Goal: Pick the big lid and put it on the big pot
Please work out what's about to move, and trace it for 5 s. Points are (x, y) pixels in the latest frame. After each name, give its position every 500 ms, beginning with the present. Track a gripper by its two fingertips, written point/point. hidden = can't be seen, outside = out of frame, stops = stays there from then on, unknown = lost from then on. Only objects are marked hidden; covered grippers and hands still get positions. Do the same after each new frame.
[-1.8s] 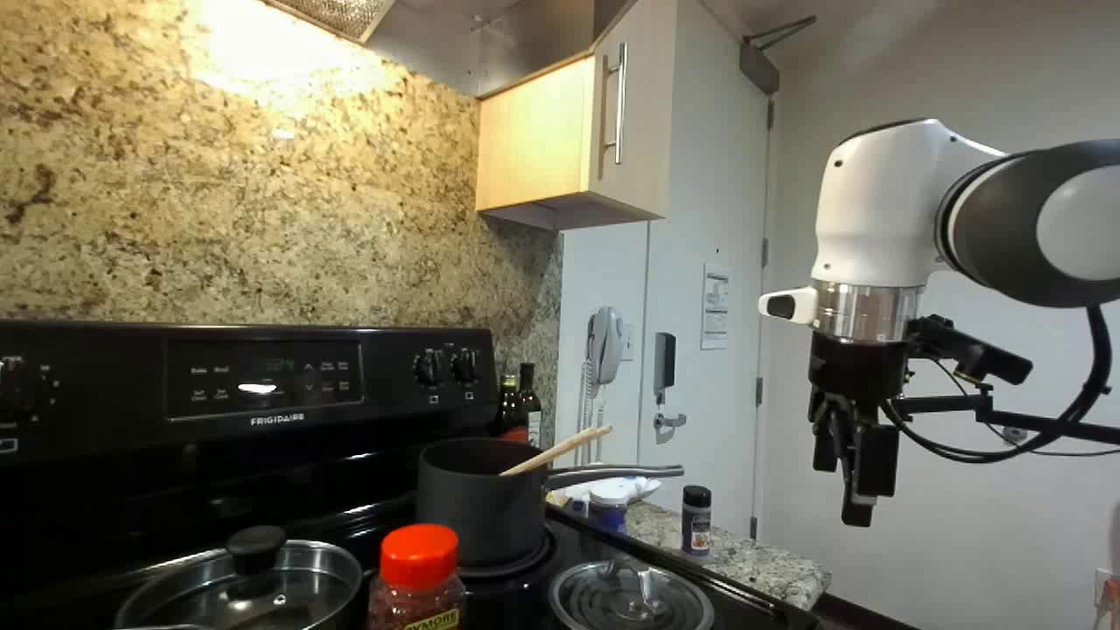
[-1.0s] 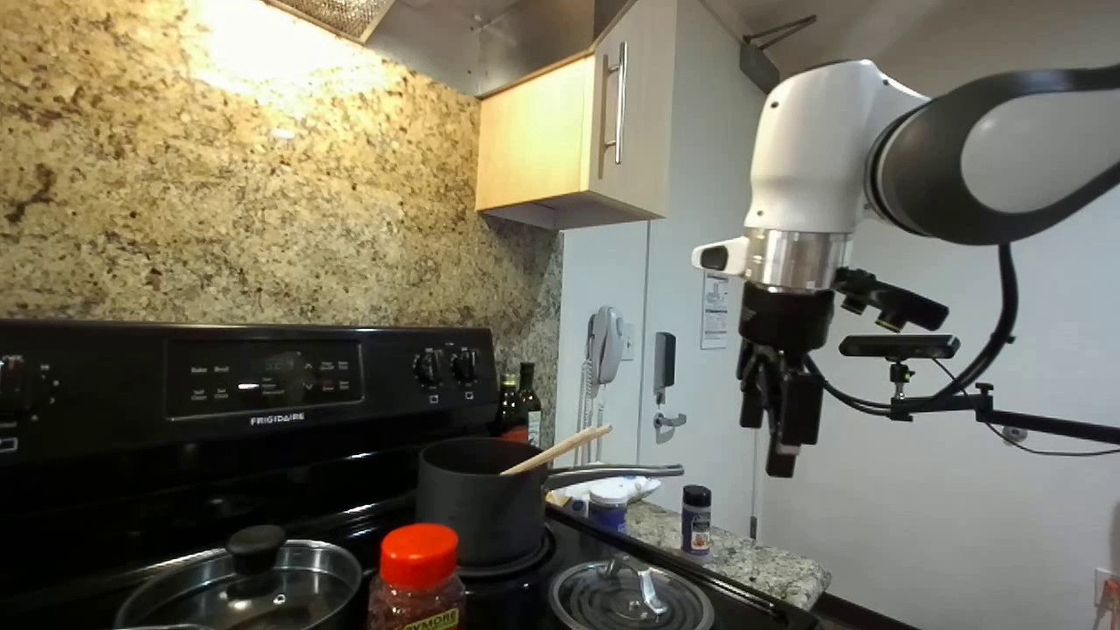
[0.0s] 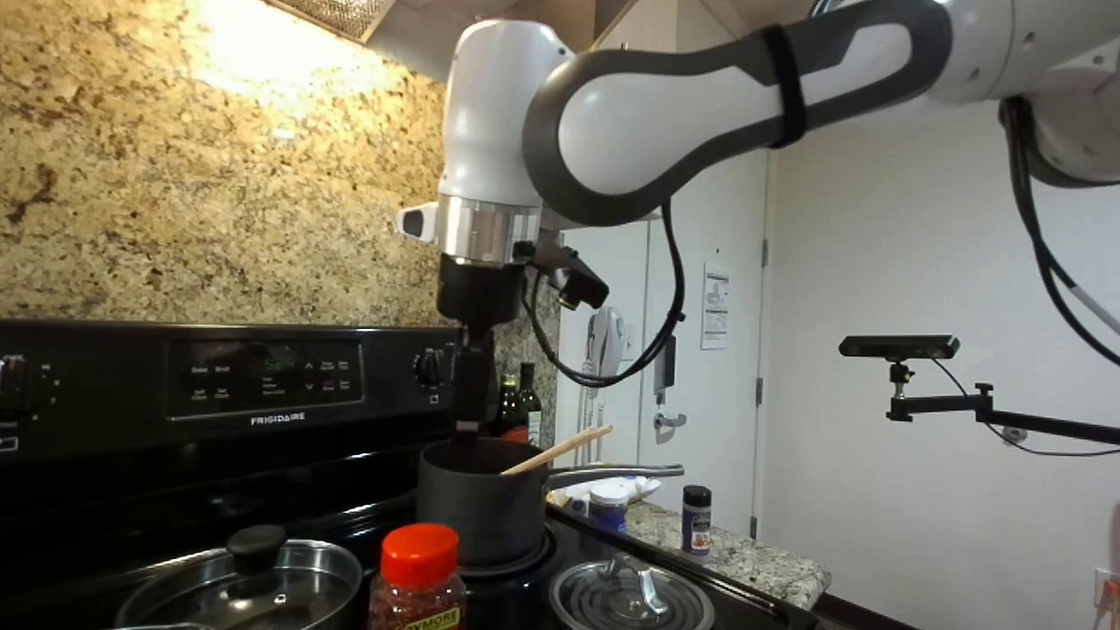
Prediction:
gripper: (473, 401)/(470, 447) (446, 402)/(439, 448) (386, 405)/(370, 452) (322, 431)/(305, 479) (301, 476)/(285, 525) (269, 518)/(257, 572) (262, 525)/(253, 562) (256, 534)/(254, 545) (258, 531)/(255, 543) (265, 521)/(256, 560) (276, 496)/(264, 546)

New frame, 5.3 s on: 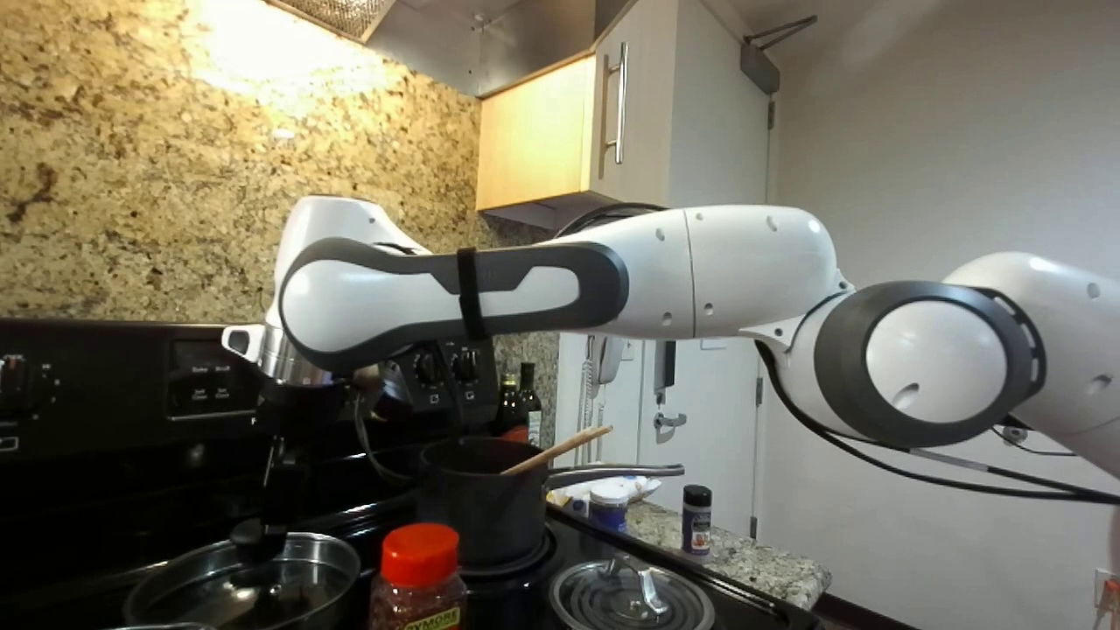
big glass lid with black knob: (241, 586) (241, 586) (241, 588) (236, 565) (228, 525) (219, 484) (219, 495) (216, 490) (170, 536) (123, 576) (126, 613)
gripper: (284, 499)/(273, 549) (278, 506)/(273, 556) (266, 512)/(265, 554) (264, 526)/(265, 558) (255, 483)/(255, 513) (246, 410)/(249, 436) (244, 425)/(248, 452) (244, 411)/(249, 438) (197, 443)/(223, 471) (115, 468)/(158, 511) (126, 509)/(170, 552)

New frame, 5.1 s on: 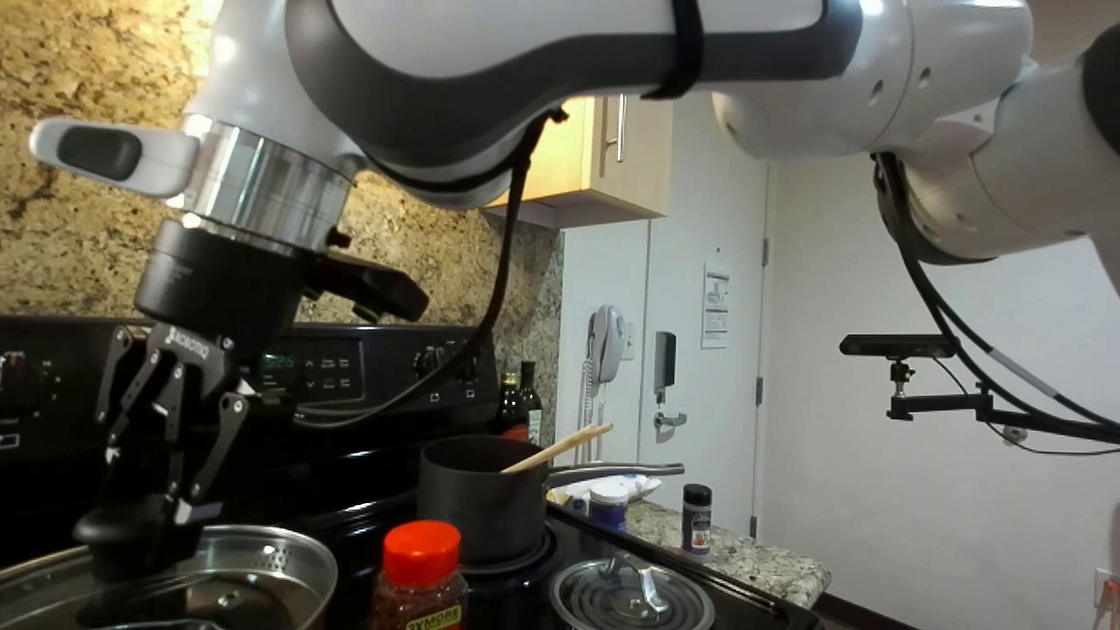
big glass lid with black knob: (126, 618) (68, 628) (35, 628) (31, 628) (26, 628) (27, 628) (30, 628) (34, 628) (39, 628) (47, 628) (55, 628)
gripper: (124, 515)/(168, 558) (50, 566)/(104, 619) outside outside outside/(49, 624) outside/(55, 623) outside/(57, 624) (7, 572)/(71, 621) (6, 573)/(70, 622) (7, 574)/(69, 624) (25, 628)/outside

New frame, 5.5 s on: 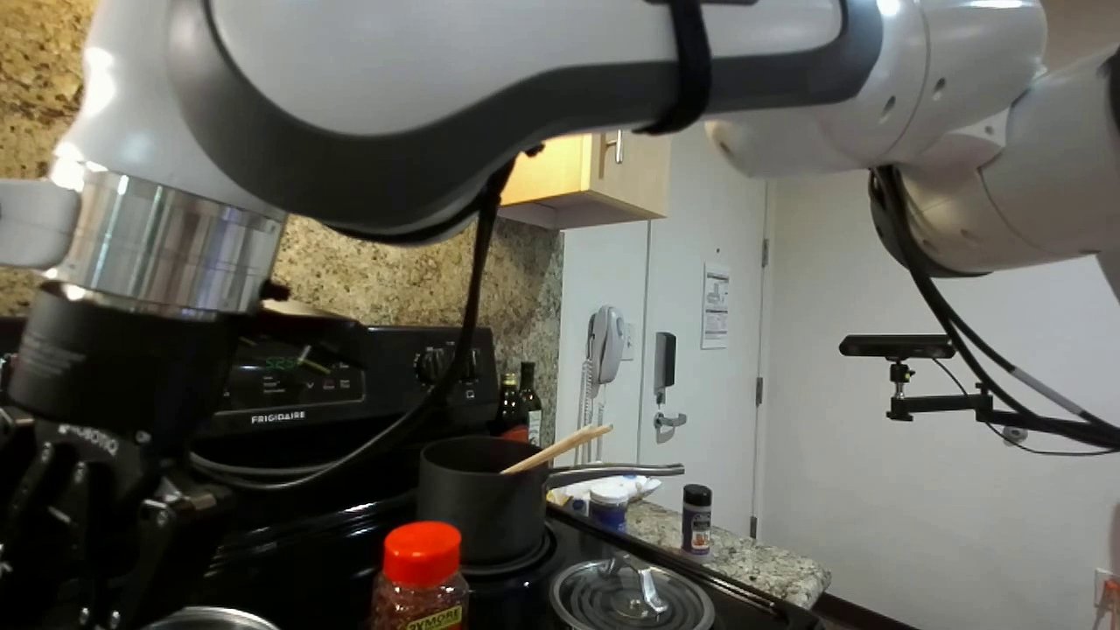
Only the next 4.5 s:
gripper: outside (4, 611)/outside (72, 481)/(191, 554) (250, 334)/(327, 389) (433, 345)/(479, 389) (560, 359)/(589, 404) (570, 358)/(589, 402) (635, 349)/(627, 386) (668, 369)/(654, 400) (674, 399)/(653, 421)

